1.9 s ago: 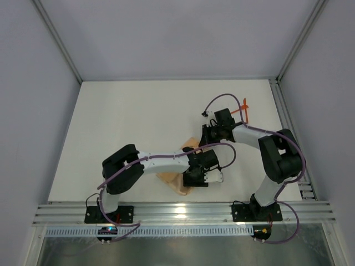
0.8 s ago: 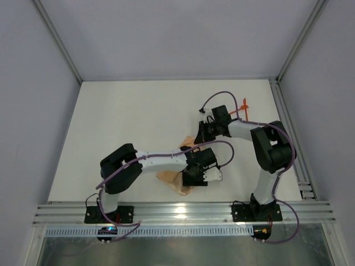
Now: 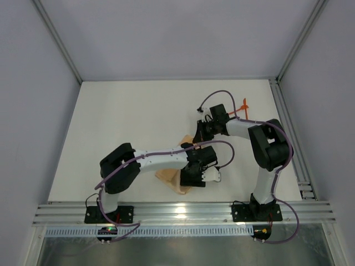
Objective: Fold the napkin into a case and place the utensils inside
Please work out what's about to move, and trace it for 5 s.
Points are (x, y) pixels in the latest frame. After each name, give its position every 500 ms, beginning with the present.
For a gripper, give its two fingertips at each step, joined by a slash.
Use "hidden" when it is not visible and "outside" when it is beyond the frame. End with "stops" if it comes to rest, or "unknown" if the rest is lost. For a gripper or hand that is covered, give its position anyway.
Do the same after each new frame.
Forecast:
robot's left gripper: (186, 175)/(185, 186) (165, 149)/(167, 155) (163, 161)/(165, 166) (164, 160)/(166, 165) (164, 160)/(166, 165) (164, 160)/(166, 165) (165, 159)/(168, 166) (181, 140)/(183, 144) (180, 144)/(182, 146) (175, 146)/(177, 148) (172, 164)/(173, 166)
robot's right gripper: (194, 142)/(194, 142) (194, 142)/(194, 142) (194, 141)/(195, 141) (197, 134)/(204, 131) (189, 133)/(189, 133) (193, 141)/(193, 141) (194, 139)/(194, 139) stops

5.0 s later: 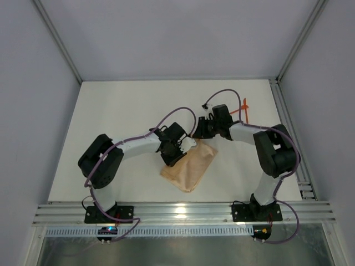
peach cloth napkin: (189, 163) (189, 163) (189, 163) (188, 166) (186, 169) (186, 171) stops
robot's right gripper: (193, 136)/(196, 136) (213, 144)/(220, 145) (210, 148)/(217, 149) (205, 155)/(210, 156) (205, 169)/(210, 170) (207, 168)/(211, 168) (212, 148)/(225, 128) (197, 164)/(204, 143) (192, 172)/(194, 153) (201, 189)/(198, 174) (199, 189)/(196, 171)

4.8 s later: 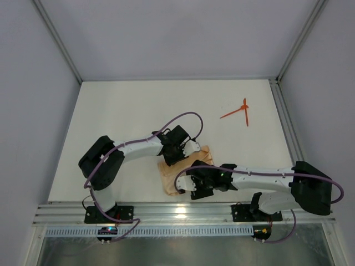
robot's right gripper: (201, 190)/(198, 176) (199, 189)/(196, 170) (195, 190)/(196, 171) (199, 192)/(197, 176) (197, 184)/(197, 180) (196, 180)/(196, 179) (193, 173)/(193, 173) (191, 171)/(192, 170) (190, 173)/(194, 164) (208, 143)/(219, 144) (207, 143)/(215, 145)

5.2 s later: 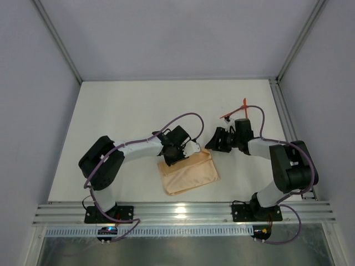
peach cloth napkin: (188, 171) (188, 171) (187, 172) (185, 175) (184, 176) (184, 176) (184, 176) (184, 176) (182, 171) (179, 169) (178, 167)
robot's left gripper: (173, 161)/(173, 164) (173, 161)/(174, 164) (172, 161)/(173, 164) (170, 151)/(174, 160) (187, 152)/(191, 161) (190, 161)/(191, 166) (180, 164)/(181, 168) (180, 167)/(180, 167) (177, 158)/(177, 158) (174, 156)/(174, 156) (175, 155)/(175, 155)
robot's right gripper: (206, 147)/(213, 149) (208, 151)/(213, 153) (207, 155)/(208, 155) (203, 157)/(204, 157) (202, 156)/(202, 156) (201, 154)/(201, 154) (201, 153)/(201, 153) (201, 153)/(201, 153) (200, 150)/(207, 144) (207, 155)/(216, 154) (200, 159)/(207, 159)

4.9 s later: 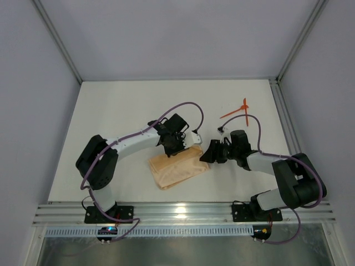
peach cloth napkin: (179, 167) (175, 166) (173, 167) (172, 168) (172, 168) (172, 168) (172, 168) (172, 169) stops
robot's left gripper: (175, 155)/(175, 155) (174, 154)/(174, 154) (173, 157)/(173, 157) (173, 158)/(173, 158) (173, 158)/(173, 158) (173, 158)/(173, 158) (173, 159)/(173, 159) (173, 160)/(173, 160) stops
robot's right gripper: (200, 159)/(207, 159) (196, 168)/(201, 168) (192, 174)/(196, 173) (192, 162)/(199, 155) (199, 184)/(197, 173) (198, 189)/(195, 179) (193, 181)/(192, 180) (192, 179)/(192, 179) (191, 178)/(191, 178) (189, 173)/(189, 172) (189, 172)/(189, 172)

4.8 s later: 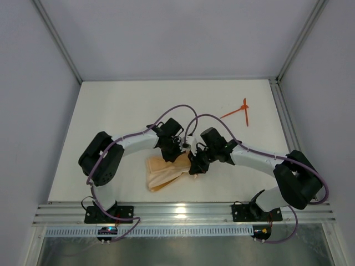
robot's left gripper: (174, 162)/(174, 162) (173, 160)/(173, 160) (173, 160)/(173, 160) (171, 161)/(171, 161) (172, 163)/(172, 163) (172, 160)/(172, 162) (169, 151)/(172, 158) (172, 142)/(176, 152) (168, 166)/(169, 169) (164, 169)/(164, 169) (163, 169)/(163, 169)
robot's right gripper: (190, 172)/(190, 172) (189, 170)/(189, 170) (192, 168)/(192, 167) (192, 160)/(192, 160) (188, 156)/(188, 156) (188, 157)/(188, 157) (187, 157)/(187, 157) (187, 157)/(187, 157) (187, 157)/(187, 157) (186, 157)/(188, 157) (188, 150)/(191, 150)

